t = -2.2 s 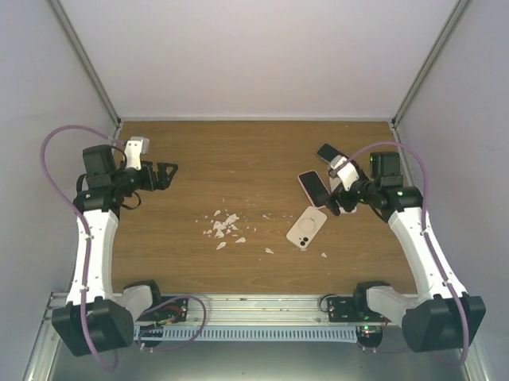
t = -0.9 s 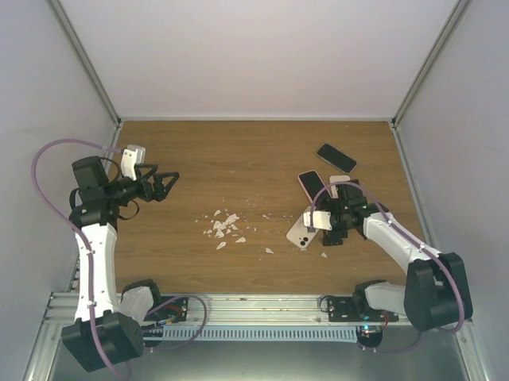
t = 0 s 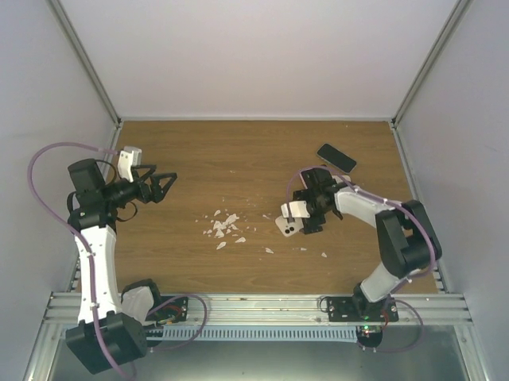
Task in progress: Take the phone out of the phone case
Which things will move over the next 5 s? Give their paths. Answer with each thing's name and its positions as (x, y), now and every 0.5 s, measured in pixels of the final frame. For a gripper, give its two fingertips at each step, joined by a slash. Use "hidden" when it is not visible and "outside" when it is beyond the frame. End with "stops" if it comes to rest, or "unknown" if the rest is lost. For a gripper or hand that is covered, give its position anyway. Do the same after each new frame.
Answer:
black-screened phone: (297, 220) (295, 217) (295, 217) (284, 209) (276, 212) (271, 216) (271, 216) (271, 215) (271, 214) (268, 212) (259, 206)
cream phone case: (297, 220) (295, 217) (295, 217) (284, 209) (276, 212) (271, 216) (271, 216) (271, 215) (271, 214) (268, 212) (259, 206)
robot's left gripper: (154, 167)/(175, 175) (152, 168)/(173, 176) (152, 167)/(172, 174) (154, 163)/(173, 173) (181, 165)/(196, 181) (183, 160)/(199, 176) (182, 159)/(199, 174) (181, 159)/(198, 175) (180, 159)/(198, 174) (183, 161)/(200, 177) (195, 171)/(207, 201)
robot's right gripper: (301, 230)/(294, 203) (296, 228)/(291, 204) (295, 227)/(291, 206) (282, 219)/(281, 199) (271, 207)/(272, 190) (273, 227)/(277, 203) (274, 228)/(278, 205) (274, 226)/(277, 204) (274, 225)/(277, 205) (271, 224)/(274, 205) (259, 214)/(261, 196)

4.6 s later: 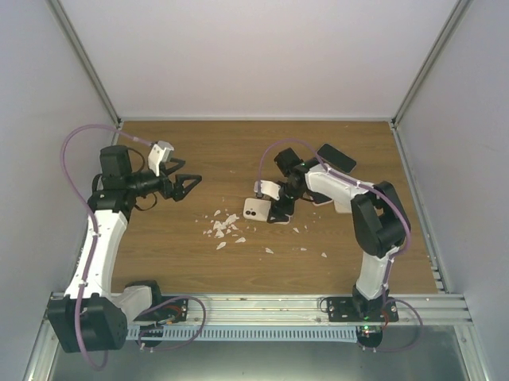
black-screened phone: (267, 211) (257, 204) (251, 212) (246, 221) (246, 217) (246, 209) (249, 202) (252, 186) (256, 153) (257, 144) (257, 135)
cream phone case: (267, 211) (257, 204) (251, 212) (246, 221) (246, 217) (246, 209) (249, 202) (252, 186) (256, 153) (257, 144) (257, 135)
robot's left gripper: (184, 162)/(201, 178) (198, 176)/(207, 210) (226, 200)/(219, 230) (231, 216)/(229, 222) (230, 216)/(229, 219) (237, 204)/(237, 207) (242, 195)/(242, 198) (232, 170)/(237, 189) (224, 147)/(231, 168) (241, 147)/(244, 162) (251, 149)/(252, 156)
robot's right gripper: (269, 221)/(271, 203) (258, 213)/(259, 196) (255, 218)/(253, 202) (251, 232)/(245, 215) (259, 223)/(253, 200) (264, 220)/(262, 198) (259, 210)/(259, 199) (257, 199)/(258, 196) (261, 149)/(262, 146) (259, 143)/(258, 141) (259, 141)/(259, 139)

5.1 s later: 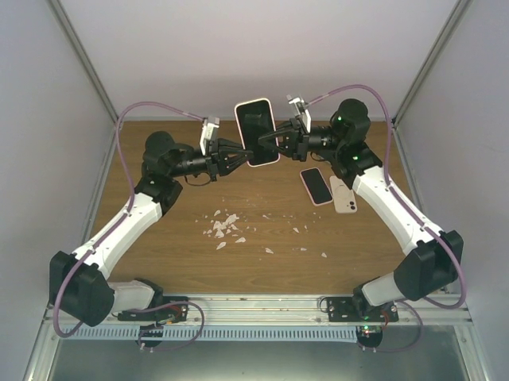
black-screened phone: (257, 133) (260, 145) (262, 157) (264, 162) (266, 163) (267, 160) (268, 160) (269, 163) (273, 181) (269, 177) (270, 172)
cream phone case: (257, 133) (260, 145) (262, 157) (264, 162) (266, 163) (267, 160) (268, 160) (269, 163) (273, 181) (269, 177) (270, 172)
robot's left gripper: (252, 150)/(252, 153) (252, 162)/(253, 164) (251, 175)/(251, 177) (251, 177)/(251, 179) (248, 179)/(249, 189) (248, 183)/(249, 188) (247, 184)/(247, 186) (246, 185)/(246, 187) (242, 173)/(243, 176) (239, 163)/(240, 179) (244, 183)/(244, 201)
robot's right gripper: (259, 140)/(259, 139) (267, 145)/(266, 137) (266, 160)/(266, 152) (263, 160)/(263, 158) (267, 159)/(267, 157) (268, 155)/(268, 154) (269, 156)/(269, 155) (271, 157)/(271, 156) (274, 176)/(273, 175) (270, 173)/(269, 171) (271, 167)/(270, 166)

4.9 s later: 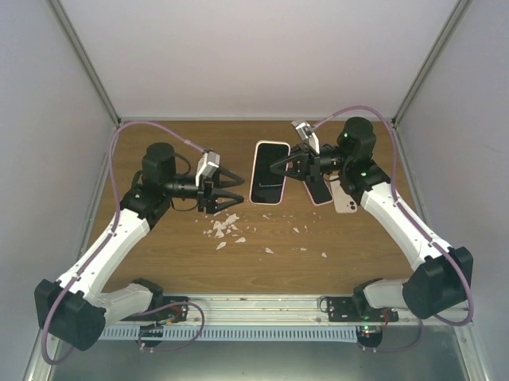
black-screened phone: (270, 172) (269, 171) (270, 168) (271, 168) (271, 167) (269, 166) (261, 172) (261, 172) (259, 173) stops
cream phone case: (270, 172) (269, 171) (270, 168) (271, 168) (271, 167) (269, 166) (261, 172) (261, 172) (259, 173) stops
robot's left gripper: (243, 182)/(243, 199) (247, 186)/(247, 202) (250, 184)/(251, 197) (248, 181)/(249, 192) (247, 178)/(249, 188) (245, 177)/(247, 185) (245, 175)/(247, 183) (250, 173)/(251, 181) (250, 177)/(250, 182) (248, 182)/(248, 183) (243, 174)/(243, 175)
robot's right gripper: (271, 168)/(270, 166) (270, 165)/(270, 164) (271, 164)/(270, 163) (272, 164)/(271, 163) (272, 163)/(271, 162) (269, 163)/(268, 161) (260, 170)/(260, 168) (260, 172)/(260, 170) (257, 172)/(257, 170) (256, 172)/(255, 171) (262, 167)/(260, 160)

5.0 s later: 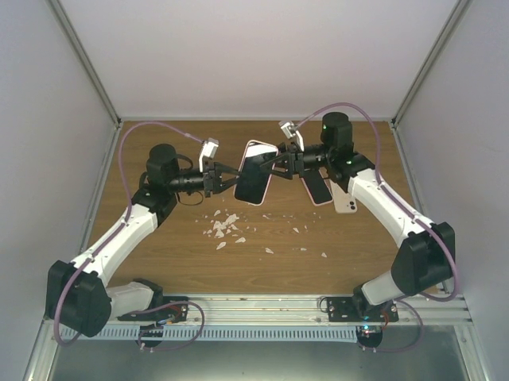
black-screened phone: (256, 173) (241, 165) (236, 167) (233, 168) (231, 166) (230, 167) (229, 167) (228, 166) (226, 163) stops
cream phone case: (256, 173) (241, 165) (236, 167) (233, 168) (231, 166) (230, 167) (229, 167) (228, 166) (226, 163) stops
robot's left gripper: (244, 175)/(244, 175) (232, 171)/(232, 171) (227, 172)/(228, 171) (224, 172)/(225, 170) stops
robot's right gripper: (260, 168)/(259, 161) (267, 154)/(275, 142) (240, 173)/(251, 148) (226, 187)/(234, 162) (225, 185)/(230, 164) (224, 185)/(230, 165) (223, 182)/(229, 162) (225, 183)/(230, 166) (228, 175)/(230, 166) (228, 169)/(229, 162) (230, 166)/(230, 165)

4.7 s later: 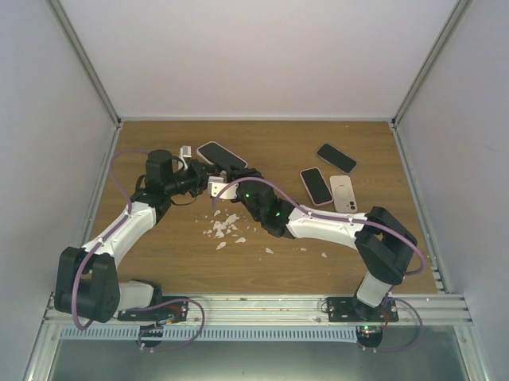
black-screened phone: (224, 161) (224, 163) (224, 165) (224, 163) (227, 155) (258, 112) (261, 116) (262, 124) (262, 129) (262, 133) (260, 135)
cream phone case: (224, 161) (224, 164) (224, 166) (223, 165) (220, 164) (208, 173) (206, 171) (191, 160) (199, 163) (199, 165) (196, 168)
robot's left gripper: (221, 171)/(222, 169) (220, 175)/(220, 173) (219, 175)/(220, 174) (218, 172)/(219, 171) (218, 169)/(219, 168) (199, 183)/(200, 182) (196, 179)/(198, 179) (180, 166)/(182, 166) (187, 170)/(188, 170) (191, 170)/(192, 170) (187, 175)/(188, 174)
robot's right gripper: (229, 165)/(230, 164) (230, 169)/(231, 167) (231, 169)/(231, 167) (231, 166)/(232, 164) (233, 162)/(234, 160) (269, 121)/(271, 120) (273, 127)/(274, 126) (273, 135)/(275, 133) (274, 140)/(275, 139) (273, 142)/(274, 141) (271, 144)/(272, 142)

